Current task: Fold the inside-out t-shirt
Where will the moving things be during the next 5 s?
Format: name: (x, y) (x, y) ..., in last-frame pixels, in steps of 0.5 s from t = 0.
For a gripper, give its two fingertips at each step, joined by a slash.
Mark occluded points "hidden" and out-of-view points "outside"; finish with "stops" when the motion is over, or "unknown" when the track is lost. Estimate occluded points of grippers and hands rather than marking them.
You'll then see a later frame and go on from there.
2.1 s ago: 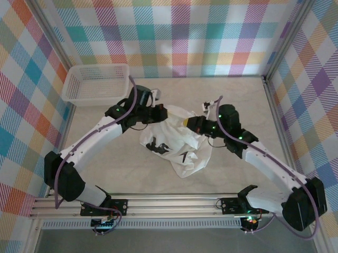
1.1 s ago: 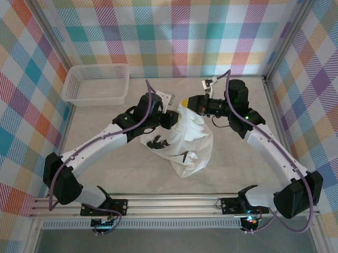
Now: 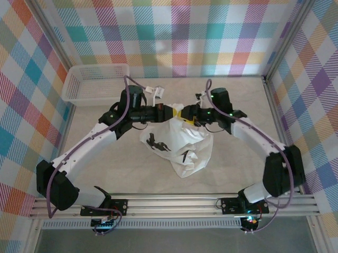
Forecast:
white printed t-shirt: (178, 139) (178, 146) (180, 147) (180, 147) (186, 134) (192, 138) (191, 138) (191, 138) (191, 138) (190, 134) (188, 128)
robot's left gripper: (175, 112)/(176, 112) (134, 163)/(143, 160) (160, 157)/(171, 160) (169, 154)/(169, 154) (222, 97)/(222, 97) (184, 103)/(196, 105) (119, 128)/(136, 126) (117, 123)/(133, 119) (112, 120)/(128, 116) stops
robot's right gripper: (178, 116)/(182, 119) (186, 148)/(187, 148) (188, 145)/(192, 145) (184, 154)/(192, 154) (233, 118)/(247, 121) (211, 113)/(226, 111) (154, 135)/(165, 129) (156, 116)/(156, 116) (148, 136)/(157, 129) (156, 137)/(157, 137) (160, 113)/(160, 113)

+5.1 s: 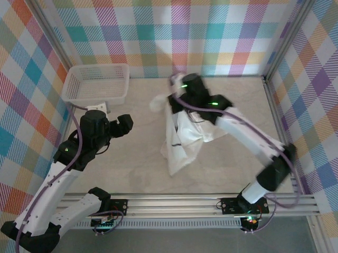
white printed t-shirt: (187, 126) (181, 135) (178, 139) (178, 139) (177, 139) (176, 140) stops
robot's left gripper: (112, 122)/(128, 118) (144, 124)/(158, 122) (172, 130)/(186, 132) (175, 140)/(175, 140) (172, 128)/(180, 132) (187, 121)/(193, 125) (188, 107)/(188, 107) (188, 112)/(188, 112) (166, 109)/(168, 109) (161, 117)/(169, 119) (178, 121)/(183, 124)
robot's right gripper: (169, 99)/(170, 99) (206, 154)/(210, 154) (208, 129)/(220, 132) (222, 123)/(222, 123) (212, 120)/(212, 120) (207, 113)/(207, 113) (211, 119)/(216, 121) (199, 125)/(210, 123) (188, 114)/(189, 114) (187, 118)/(187, 118) (186, 117)/(186, 117)

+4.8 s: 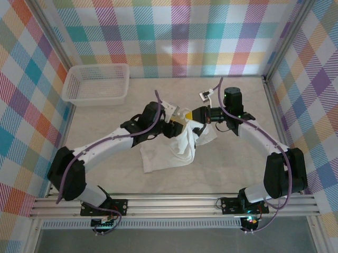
robot's left gripper: (174, 122)/(181, 126) (179, 112)/(180, 112) (179, 111)/(179, 111) (174, 109)/(174, 109) (156, 117)/(161, 116) (162, 124)/(168, 124) (163, 115)/(164, 115) (169, 115)/(169, 115) (169, 116)/(169, 116) (169, 116)/(169, 116) (161, 118)/(163, 118)
robot's right gripper: (186, 117)/(186, 117) (196, 112)/(196, 113) (200, 114)/(204, 115) (180, 119)/(180, 119) (173, 118)/(173, 118) (172, 117)/(172, 117) (183, 115)/(184, 116) (182, 122)/(189, 119) (173, 126)/(180, 117) (173, 119)/(179, 112) (177, 120)/(177, 120)

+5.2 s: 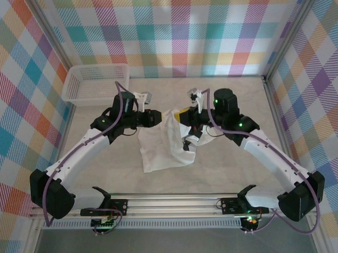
robot's left gripper: (158, 116)/(162, 116) (169, 131)/(177, 135) (165, 130)/(170, 132) (147, 128)/(151, 128) (125, 131)/(137, 128) (125, 137)/(132, 129) (133, 132)/(138, 125) (140, 131)/(147, 125) (133, 130)/(141, 124) (134, 132)/(142, 126) (141, 133)/(150, 128)
robot's right gripper: (176, 115)/(176, 115) (175, 116)/(175, 116) (182, 113)/(182, 113) (180, 123)/(181, 122) (165, 130)/(172, 125) (165, 135)/(168, 133) (188, 157)/(191, 157) (176, 138)/(185, 133) (166, 129)/(166, 129) (176, 140)/(177, 139) (182, 152)/(189, 149)

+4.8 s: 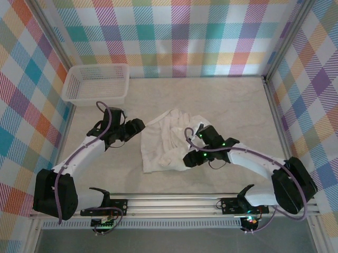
white printed t-shirt: (174, 141) (174, 141) (174, 141) (174, 141) (174, 141) (174, 142) (174, 142) (178, 132) (178, 129) stops
robot's left gripper: (135, 132)/(144, 126) (164, 137)/(172, 135) (178, 146)/(184, 146) (182, 147)/(187, 147) (180, 147)/(180, 147) (156, 166)/(156, 166) (145, 172)/(152, 170) (140, 162)/(148, 159) (131, 156)/(140, 154) (129, 159)/(138, 156) (129, 160)/(139, 157)
robot's right gripper: (184, 162)/(190, 159) (191, 143)/(200, 142) (197, 142)/(206, 143) (196, 143)/(205, 144) (194, 144)/(202, 145) (182, 157)/(189, 153) (178, 150)/(188, 147) (184, 125)/(191, 125) (173, 158)/(175, 147) (172, 168)/(169, 159) (174, 165)/(171, 157)

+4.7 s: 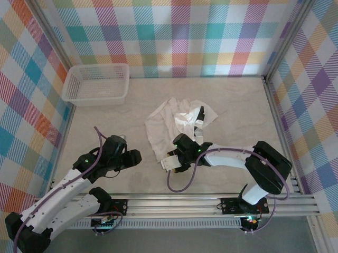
white printed t-shirt: (178, 129) (178, 129) (178, 128) (178, 128) (183, 119) (194, 112) (200, 126) (200, 151) (200, 152) (195, 142) (188, 125)
robot's left gripper: (129, 159)/(139, 156) (130, 160)/(139, 157) (131, 160)/(140, 157) (154, 152)/(163, 150) (151, 146)/(151, 146) (98, 98)/(98, 98) (125, 121)/(125, 121) (139, 157)/(148, 158) (144, 144)/(150, 144) (139, 143)/(144, 142) (135, 132)/(135, 132)
robot's right gripper: (173, 167)/(169, 159) (174, 164)/(172, 158) (171, 155)/(171, 155) (175, 142)/(175, 142) (195, 113)/(195, 113) (262, 53)/(262, 53) (258, 72)/(258, 72) (244, 113)/(244, 113) (234, 115)/(234, 115) (232, 115)/(232, 115) (232, 107)/(233, 107)

